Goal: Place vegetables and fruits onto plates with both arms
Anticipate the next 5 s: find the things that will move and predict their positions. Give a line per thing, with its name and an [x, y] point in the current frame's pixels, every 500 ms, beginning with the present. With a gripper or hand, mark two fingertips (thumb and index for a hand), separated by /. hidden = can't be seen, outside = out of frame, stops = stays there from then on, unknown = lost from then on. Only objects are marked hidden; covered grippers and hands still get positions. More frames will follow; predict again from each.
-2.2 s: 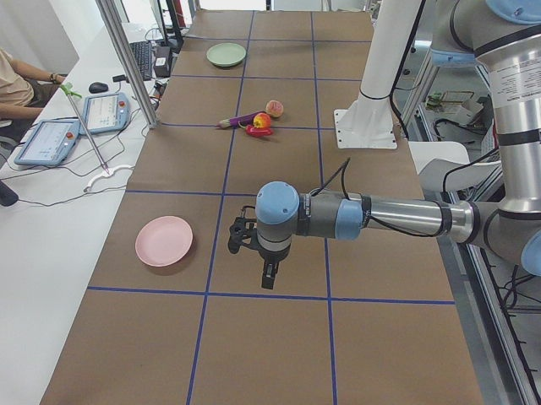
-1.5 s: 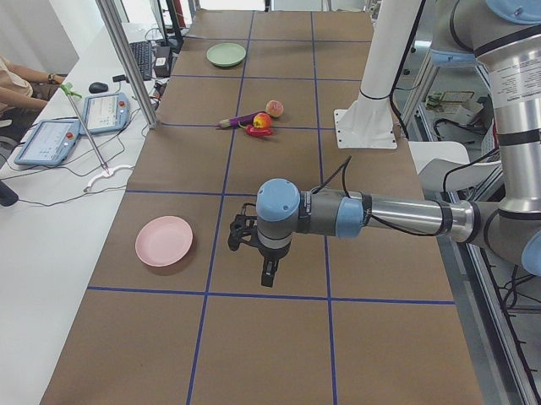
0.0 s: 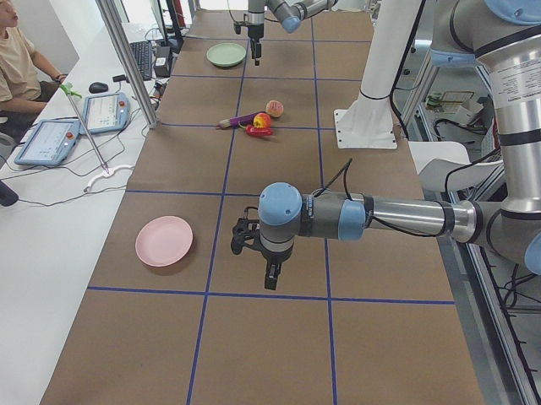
peach: [275, 109] [275, 109] [275, 109] [274, 109] [274, 108] [273, 108] [271, 106] [264, 98] [247, 79] [229, 60] [231, 57]
robot's right gripper: [257, 68]/[254, 62] [271, 94]/[269, 85] [274, 109]/[272, 98] [273, 110]/[271, 99] [276, 113]/[272, 101] [277, 115]/[273, 103] [277, 116]/[273, 105] [269, 105]/[265, 95] [249, 80]/[244, 71] [234, 64]/[227, 58] [231, 57]/[225, 52]

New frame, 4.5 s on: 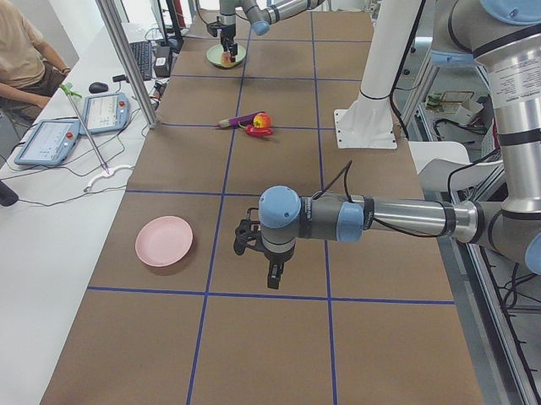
robot's right gripper: [233, 64]/[227, 58] [232, 57]/[225, 52] [233, 56]/[227, 50] [227, 59]/[224, 53] [232, 83]/[231, 76] [247, 109]/[245, 99] [260, 117]/[255, 106] [270, 124]/[263, 113] [271, 125]/[264, 114] [267, 124]/[259, 112] [265, 125]/[258, 113]

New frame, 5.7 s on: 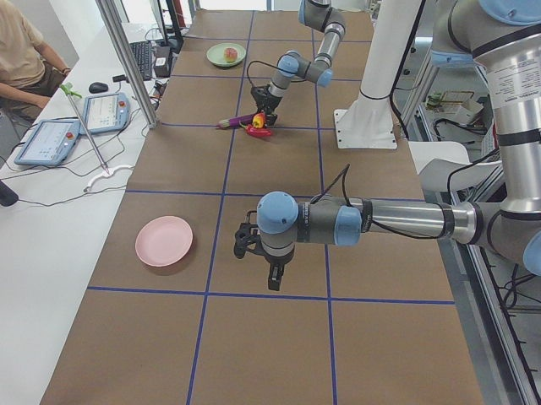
red-yellow pomegranate: [261, 121] [258, 115] [245, 94] [227, 65] [222, 34] [222, 39] [222, 44] stops
robot's left gripper: [276, 284]/[282, 254] [276, 285]/[282, 255] [276, 284]/[282, 254] [276, 282]/[282, 253] [275, 280]/[282, 251] [274, 279]/[281, 250] [274, 278]/[281, 249] [265, 269]/[273, 240] [241, 247]/[253, 221] [223, 212]/[235, 188] [234, 183]/[240, 163]
robot's right gripper: [263, 130]/[256, 118] [261, 126]/[255, 115] [244, 107]/[241, 98] [225, 72]/[226, 64] [222, 42]/[221, 35] [224, 43]/[223, 36] [226, 48]/[224, 41] [225, 42]/[224, 35] [237, 23]/[237, 17] [260, 4]/outside outside

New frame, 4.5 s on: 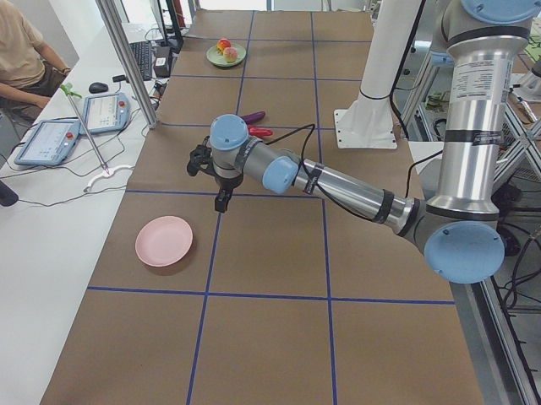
red chili pepper: [258, 132] hidden hidden hidden [258, 132] [251, 134] [241, 138] [227, 152] [206, 187] [185, 223] [176, 237]
robot's left gripper: [224, 211]/[235, 187] [235, 181]/[241, 161] [252, 152]/[255, 135] [253, 139]/[254, 125] [255, 138]/[257, 124] [255, 138]/[257, 130] [248, 136]/[249, 132] [223, 155]/[225, 150] [187, 202]/[191, 196] [174, 233]/[179, 226] [167, 223]/[180, 206]
robot's right gripper: [261, 3]/outside outside [275, 2]/outside stops

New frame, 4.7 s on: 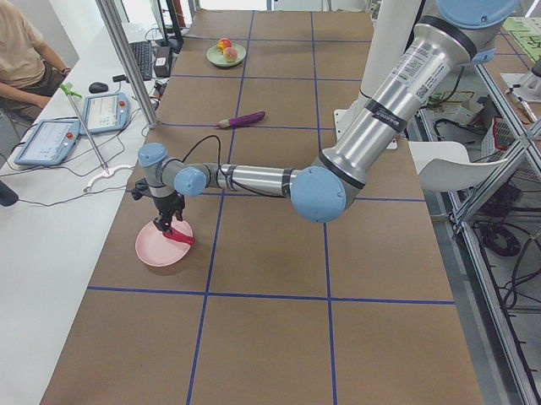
purple eggplant: [243, 120] hidden hidden hidden [242, 119] [240, 118] [238, 116] [226, 122] [206, 140] [184, 179] [161, 219]
robot's left gripper: [171, 233]/[180, 222] [173, 208]/[184, 190] [207, 163]/[210, 146] [234, 132]/[232, 118] [248, 124]/[244, 111] [250, 124]/[247, 113] [248, 122]/[247, 116] [236, 119]/[235, 113] [210, 148]/[213, 142] [178, 196]/[184, 190] [155, 228]/[164, 222]

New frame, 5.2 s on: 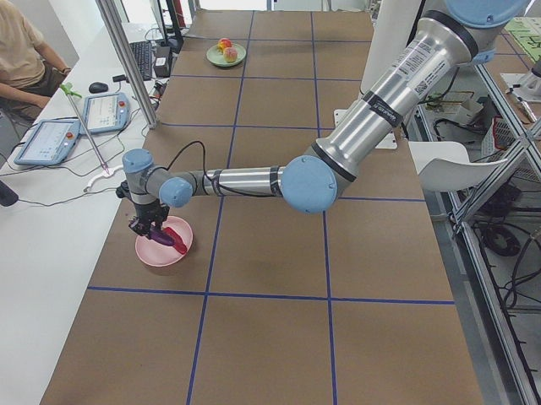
purple eggplant: [153, 234] [150, 240] [148, 245] stops
human hand (as seen in image) on the right: [66, 72]/[68, 77] [66, 72]/[68, 77] [66, 72]/[68, 77] [65, 74]/[67, 79] [62, 79]/[64, 84] [57, 86]/[59, 91] [54, 91]/[56, 96] [55, 91]/[57, 96] outside outside outside
human hand (as seen in image) on the left: outside outside outside outside outside outside outside outside outside [40, 83]/[43, 86] [49, 92]/[52, 96]
robot's left gripper: [150, 238]/[159, 232] [145, 248]/[156, 241] [140, 243]/[161, 228] [159, 238]/[175, 217] [179, 251]/[192, 226] [201, 284]/[216, 257] [235, 303]/[244, 273] [253, 299]/[260, 268] [256, 293]/[263, 262] [259, 293]/[266, 262] [261, 288]/[268, 256]

